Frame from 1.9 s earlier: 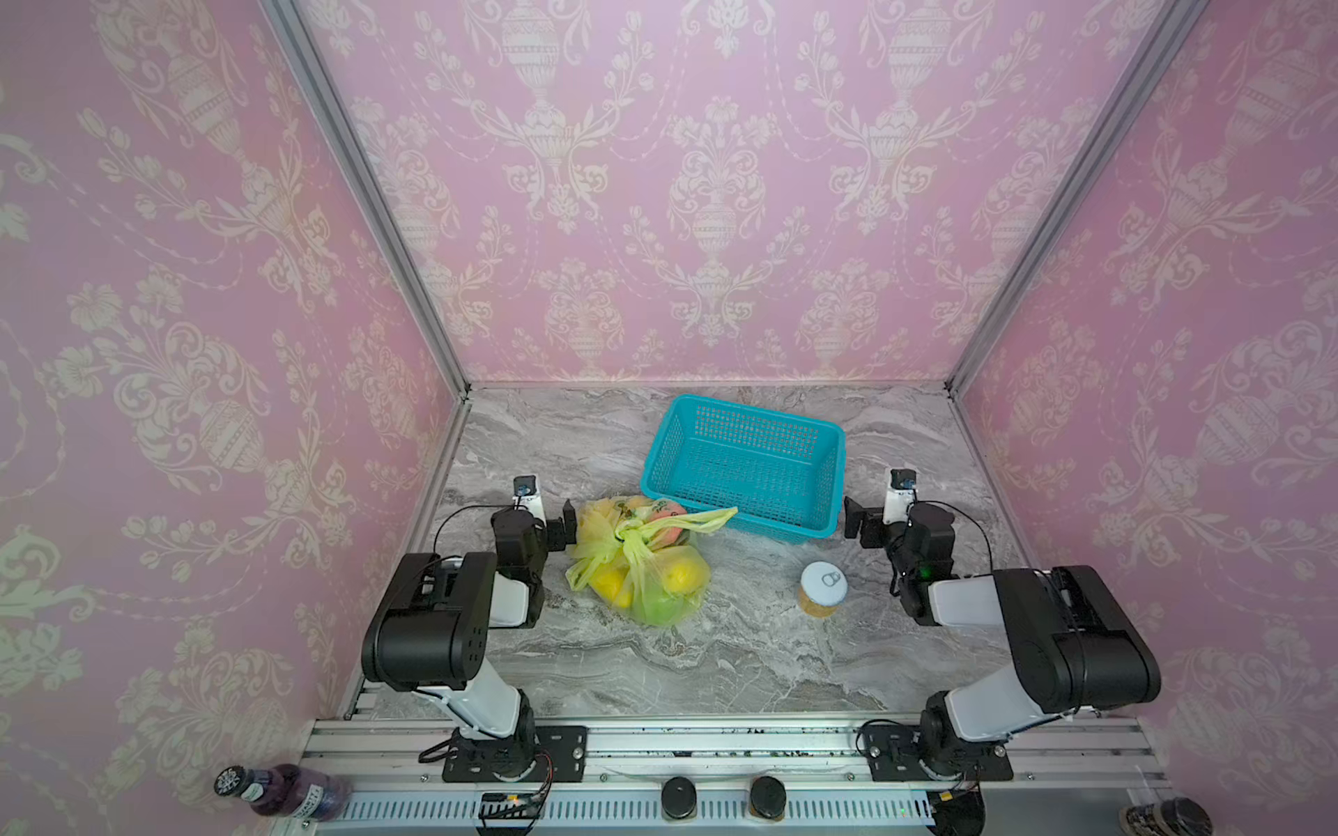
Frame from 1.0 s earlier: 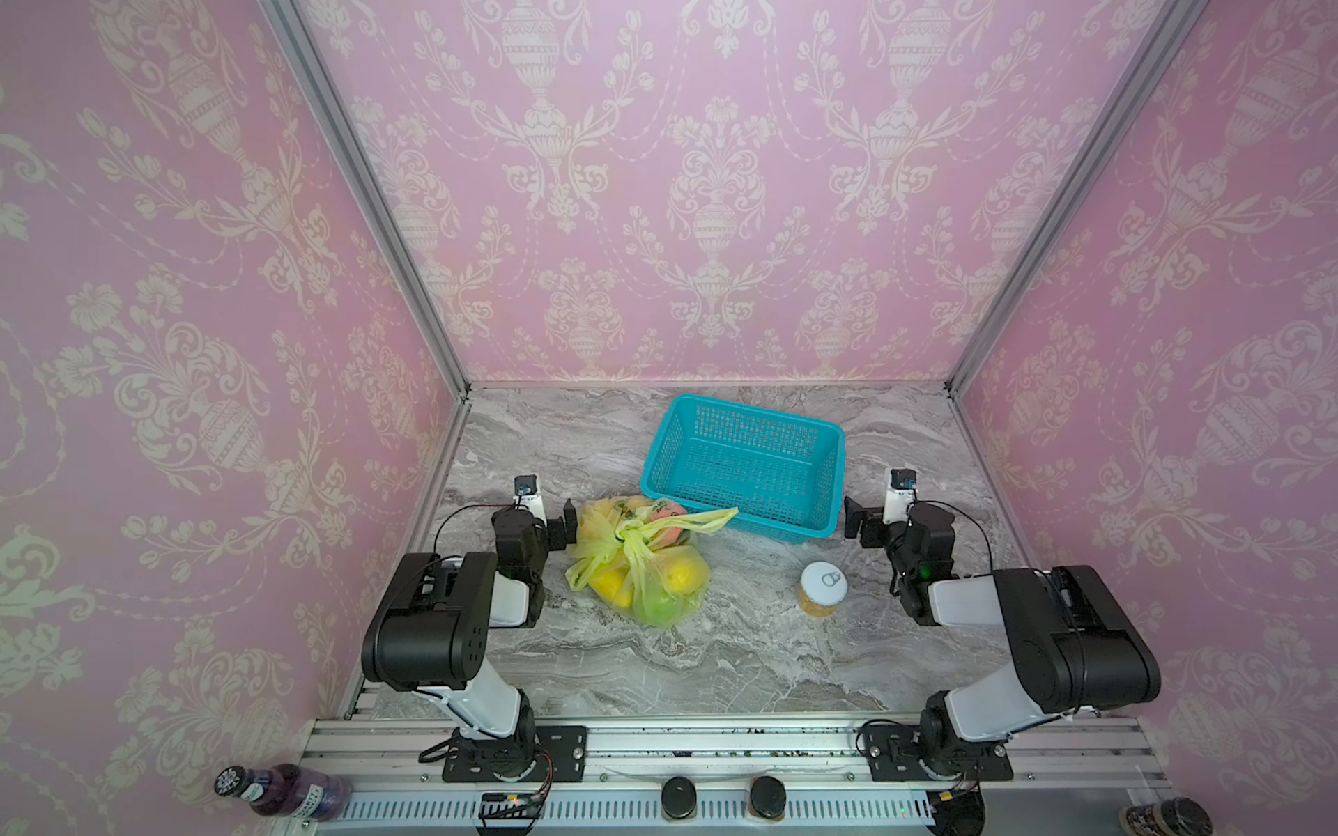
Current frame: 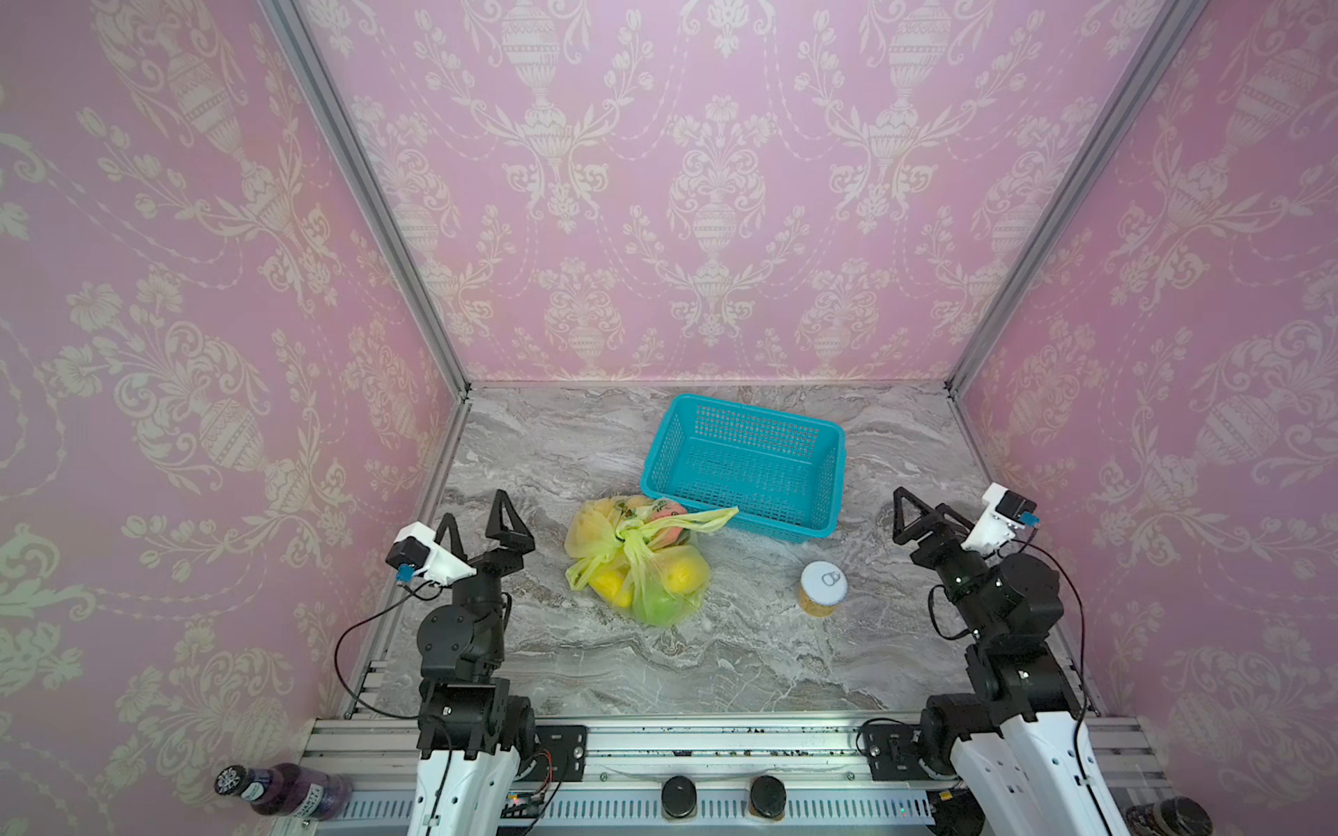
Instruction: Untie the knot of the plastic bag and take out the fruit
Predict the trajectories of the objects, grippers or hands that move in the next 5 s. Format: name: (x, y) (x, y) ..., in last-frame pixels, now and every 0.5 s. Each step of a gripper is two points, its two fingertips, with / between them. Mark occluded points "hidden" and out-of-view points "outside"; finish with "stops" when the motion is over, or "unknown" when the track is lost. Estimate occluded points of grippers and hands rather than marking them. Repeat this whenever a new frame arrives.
yellow plastic bag of fruit: (640, 560) (640, 560) (640, 560) (637, 559) (633, 558) (655, 569) (668, 577) stops
round orange-yellow fruit: (679, 575) (679, 575) (679, 575) hidden hidden hidden (721, 581) hidden hidden hidden (732, 587)
robot's left gripper: (453, 516)/(503, 493) (510, 546)/(550, 521) (534, 568)/(571, 544) (544, 569)/(580, 548) (544, 571)/(584, 549) (547, 566)/(587, 545) (569, 566)/(607, 550) (583, 557)/(624, 550) (603, 571)/(644, 569) (624, 563)/(625, 563) (602, 552)/(603, 552)
robot's right gripper: (897, 490)/(935, 506) (854, 528)/(884, 533) (706, 598)/(745, 574) (661, 610)/(696, 584) (675, 593)/(675, 593) (728, 593)/(729, 593) (707, 603)/(736, 581) (676, 585)/(701, 569) (694, 575)/(694, 574) (694, 575)/(694, 575) (732, 576)/(732, 576)

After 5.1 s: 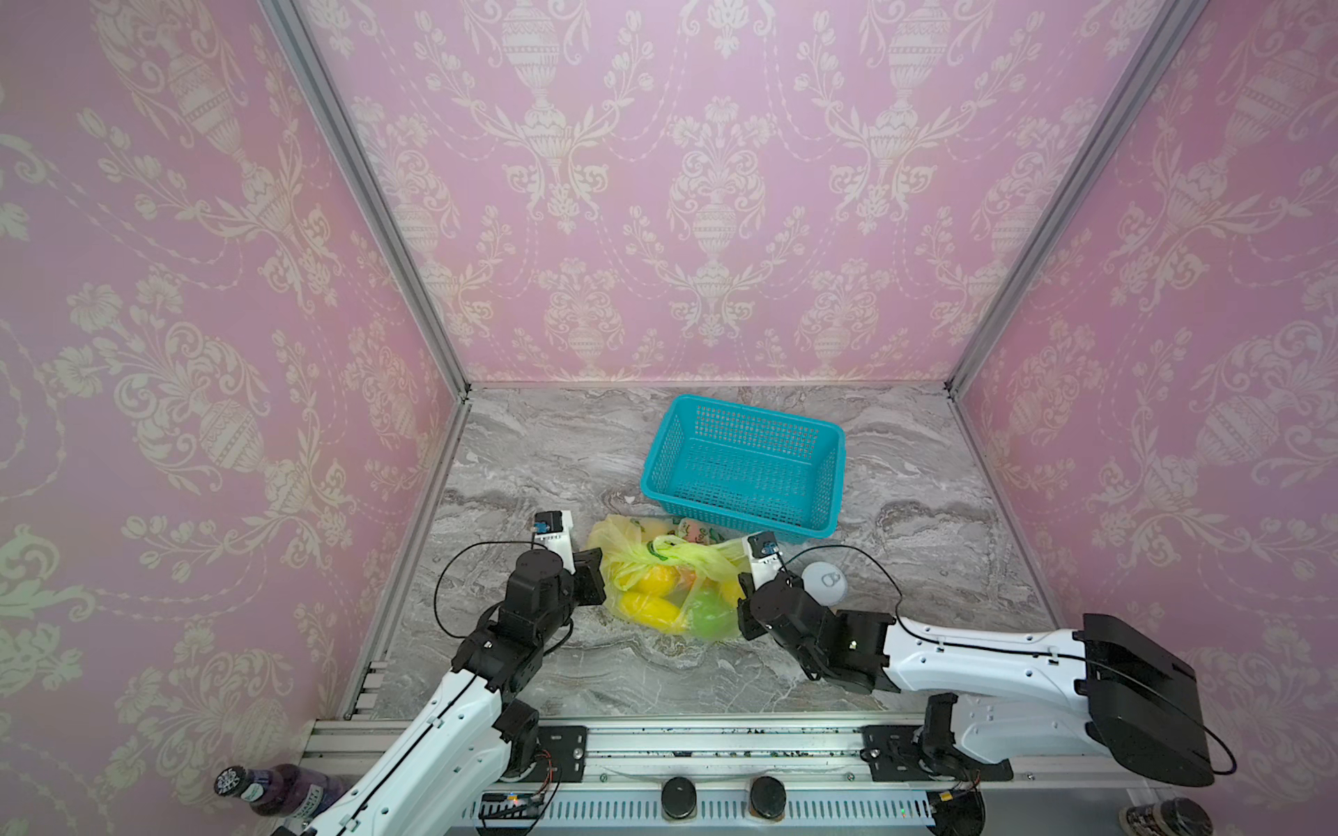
robot's left gripper: (598, 552)/(600, 552) (573, 551)/(574, 550) (579, 553)/(580, 553) (577, 552)/(587, 550) (587, 550)/(626, 552) (612, 563)/(650, 571) (633, 572)/(671, 580) (652, 559)/(667, 561) (633, 544)/(634, 544) (596, 548)/(597, 548) (607, 550)/(608, 549)
robot's right gripper: (741, 577)/(741, 577) (773, 579)/(773, 579) (748, 579)/(786, 567) (695, 561)/(708, 554) (722, 561)/(722, 561) (722, 560)/(723, 560) (718, 557)/(719, 556) (712, 557)/(713, 557) (727, 557)/(728, 557) (767, 562)/(768, 562) (751, 567)/(786, 556)

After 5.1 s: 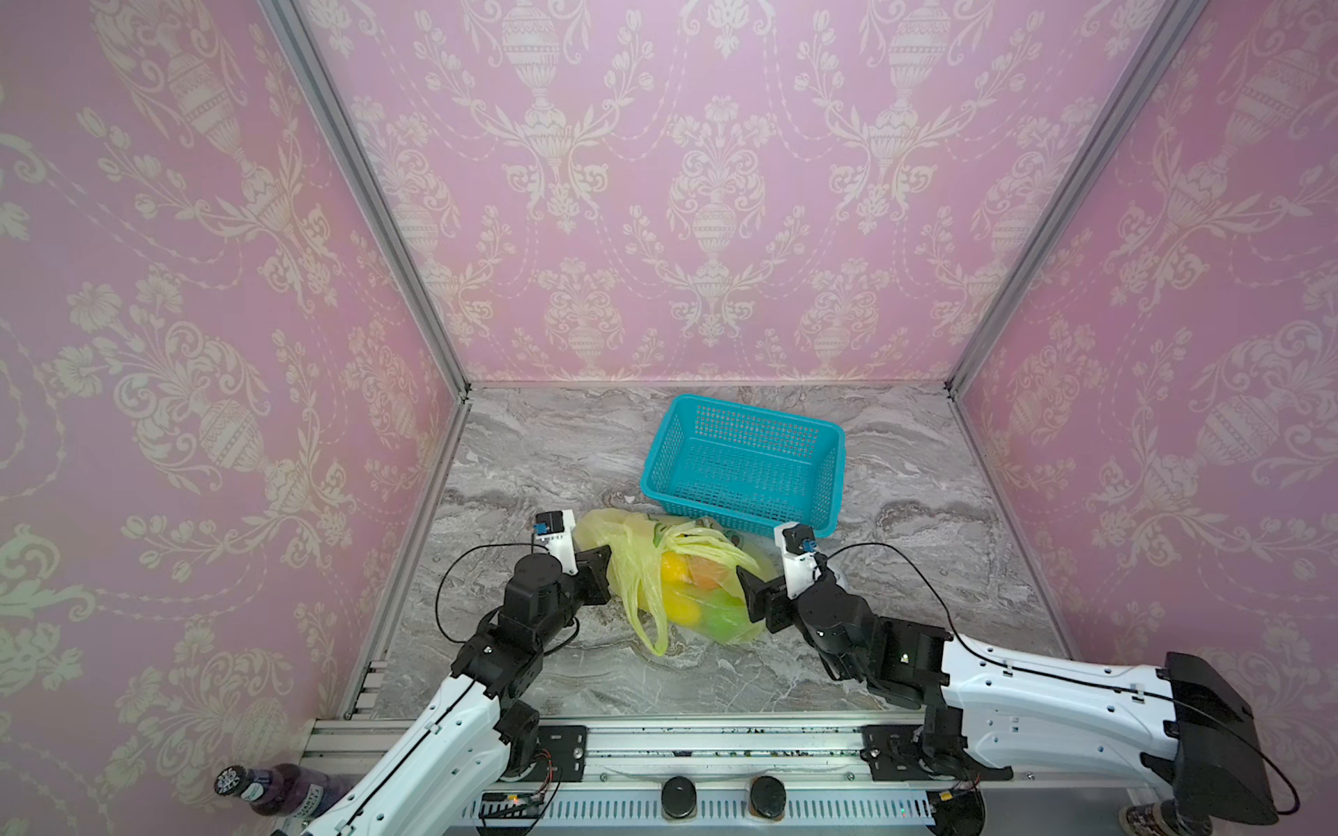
yellow plastic bag of fruit: (671, 577) (672, 577) (684, 573) (696, 570) (706, 566) (704, 566) (704, 563) (706, 556) (705, 556) (703, 556) (673, 539)
robot's left gripper: (608, 550)/(609, 550) (609, 551)/(610, 551) (586, 533)/(614, 530) (554, 550)/(609, 546) (616, 562)/(671, 585) (648, 562)/(689, 606) (661, 562)/(694, 610) (672, 554)/(703, 603) (702, 548)/(726, 595) (700, 534)/(701, 535) (587, 456)/(588, 457)
robot's right gripper: (738, 569)/(782, 551) (711, 563)/(735, 549) (740, 542)/(740, 541) (764, 526)/(765, 526) (778, 501)/(779, 501) (773, 503)/(774, 503) (773, 490)/(774, 490) (769, 478)/(770, 478) (767, 480)/(768, 480) (760, 488)/(760, 488) (683, 461)/(684, 461)

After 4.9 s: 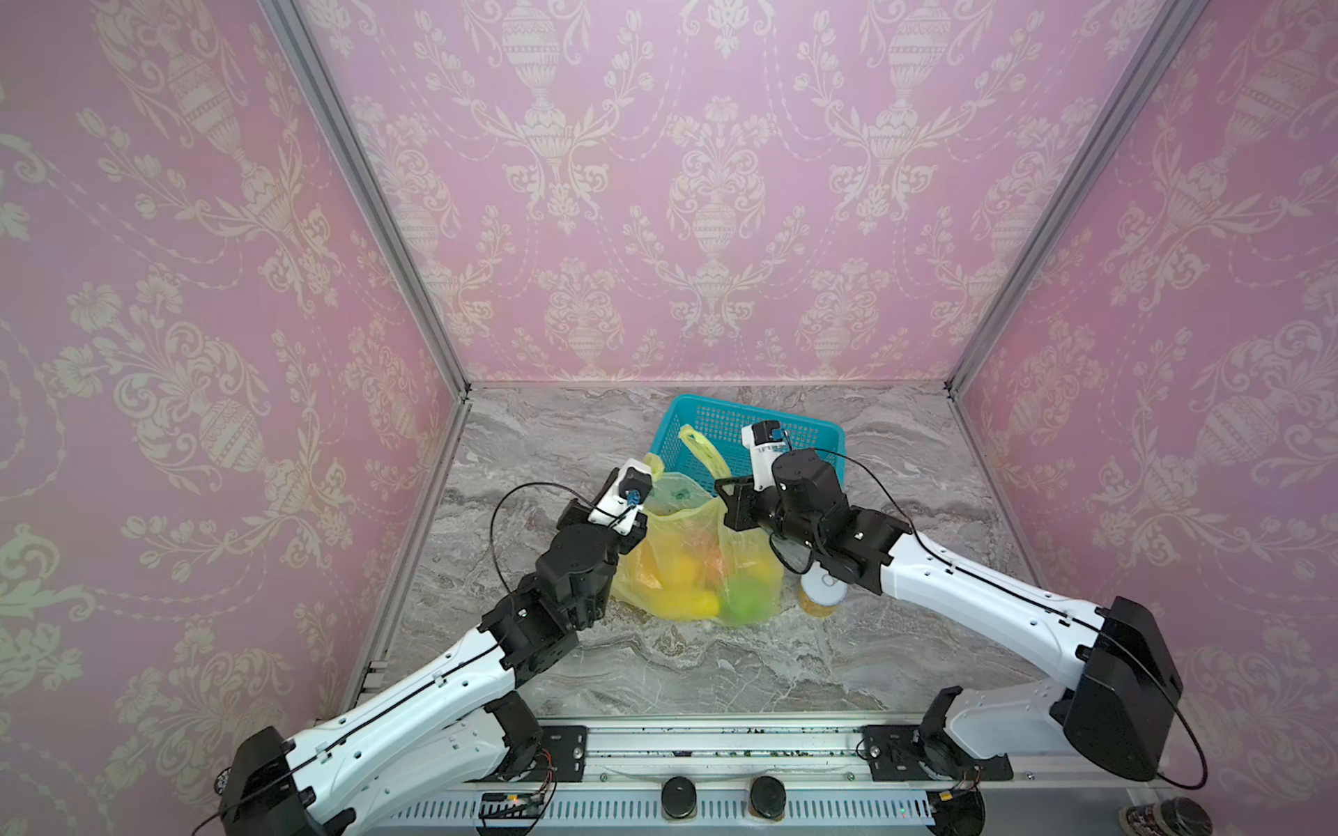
yellow plastic bag of fruit: (700, 556) (598, 493) (591, 505) (579, 522) (579, 527) (577, 522) (567, 499) (558, 476) (550, 460) (554, 472) (570, 483)
robot's left gripper: (617, 472)/(619, 473) (523, 424)/(525, 425) (528, 478)/(540, 479) (470, 374)/(548, 382) (513, 394)/(559, 415) (556, 453)/(593, 485) (563, 462)/(589, 487) (556, 421)/(557, 422) (513, 363)/(515, 364) (561, 435)/(562, 435) (589, 443)/(590, 443)
robot's right gripper: (715, 484)/(716, 484) (594, 403)/(595, 403) (588, 453)/(589, 453) (617, 480)/(617, 479) (620, 476)/(620, 476) (620, 476)/(621, 476) (614, 484)/(615, 483) (625, 488)/(644, 471) (663, 470)/(688, 455) (628, 514)/(652, 485) (676, 465)/(712, 445)

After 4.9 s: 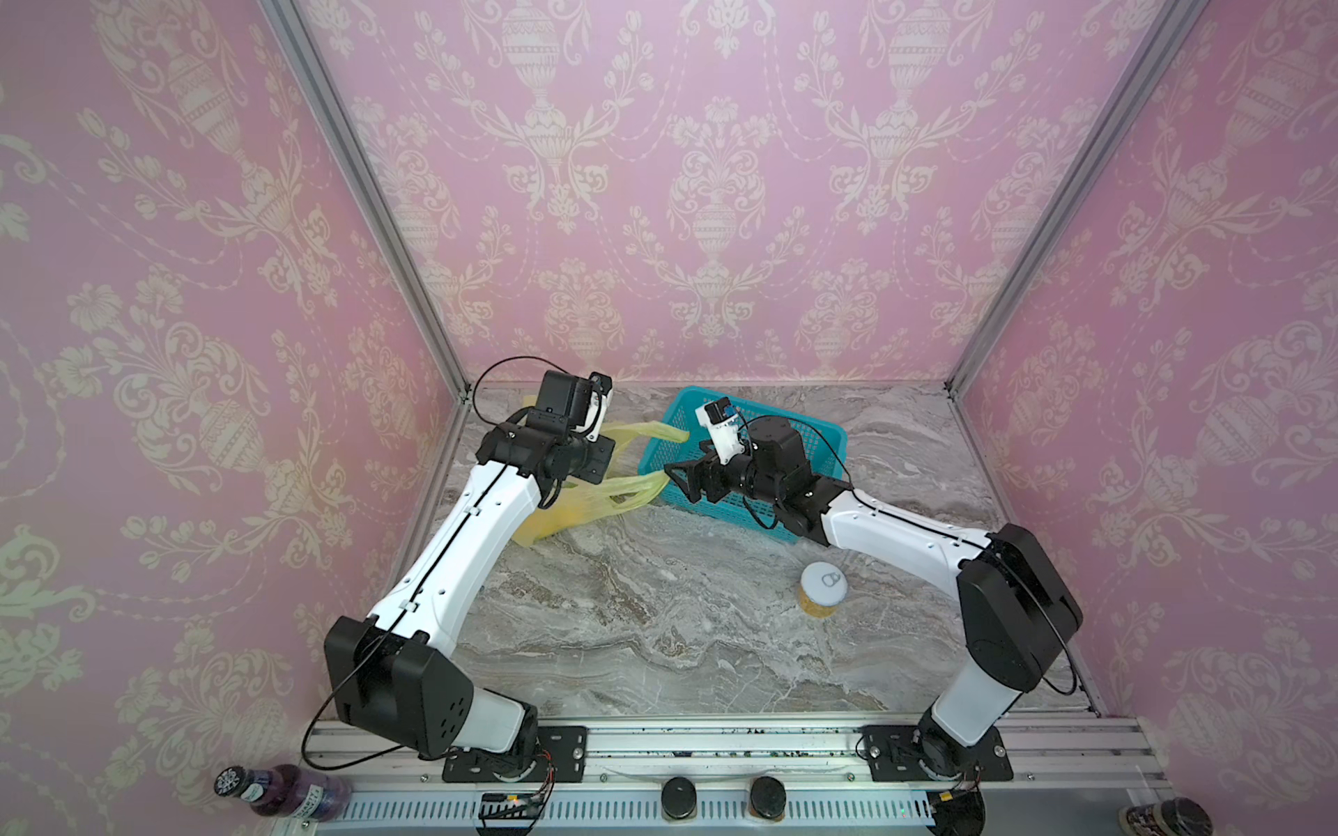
teal plastic basket: (746, 464) (746, 462) (743, 471) (739, 481) stops
robot's right gripper: (665, 468)/(698, 446) (692, 474)/(723, 457) (700, 525)/(724, 501) (689, 524)/(705, 503) (657, 518)/(667, 504) (641, 519)/(654, 500) (640, 579)/(640, 577) (640, 581)/(649, 541) (673, 523)/(698, 487) (658, 498)/(659, 498) (645, 569)/(645, 569)

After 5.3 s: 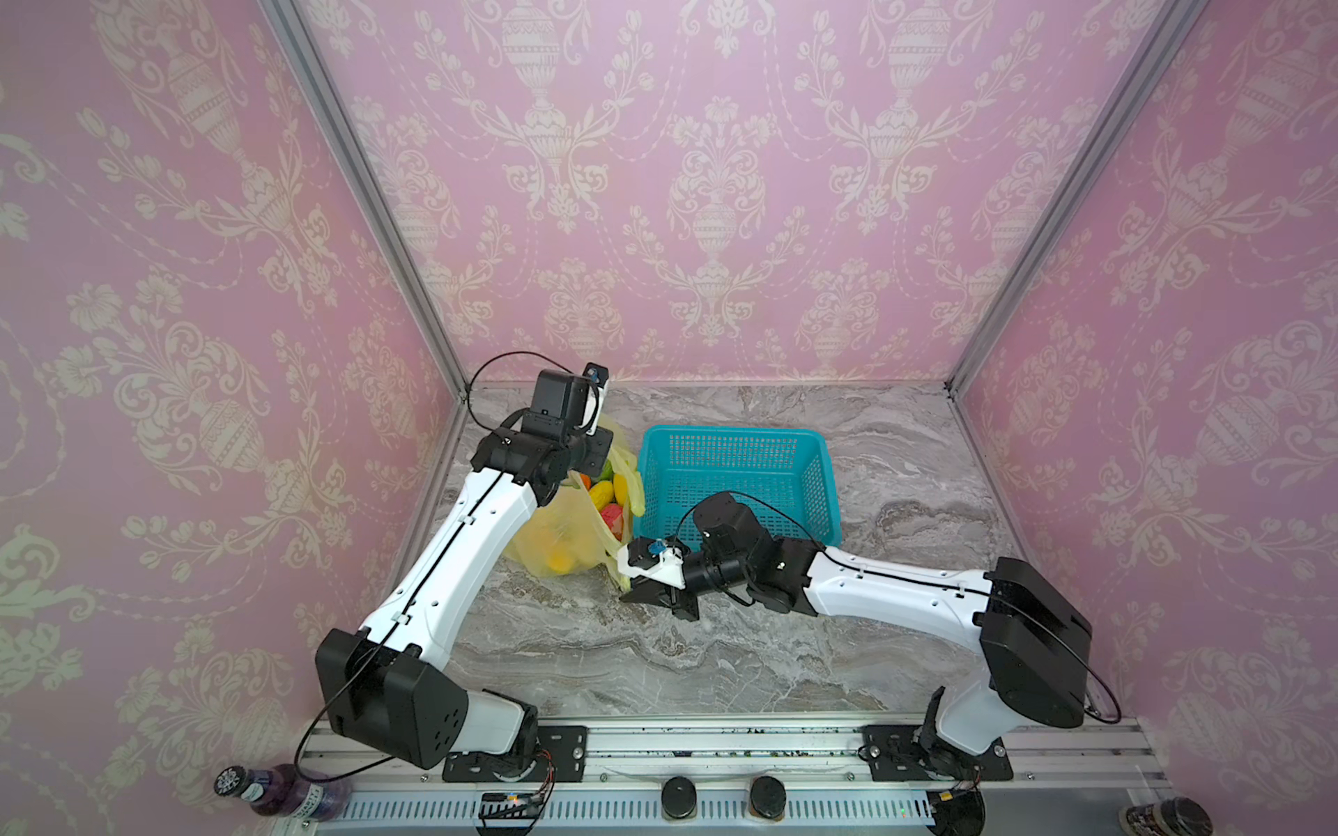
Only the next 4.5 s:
round orange-yellow fruit: (621, 487) (623, 493) (621, 493) (621, 489) (621, 487) hidden hidden (594, 504) (617, 531) (667, 518)
robot's left gripper: (585, 437)/(587, 437) (604, 475)/(606, 475) (593, 461)/(594, 461) (582, 462)/(583, 462) (578, 461)/(579, 461) (575, 461)/(576, 461) (575, 468)/(577, 468) (569, 469)/(570, 469) (566, 465)/(567, 465) (553, 468)/(554, 468)
robot's right gripper: (620, 601)/(620, 593) (652, 624)/(656, 577) (644, 513)/(661, 495) (594, 547)/(614, 530) (580, 571)/(607, 545) (562, 560)/(590, 538) (569, 559)/(596, 539) (579, 561)/(603, 542) (607, 564)/(631, 542) (660, 536)/(685, 518)

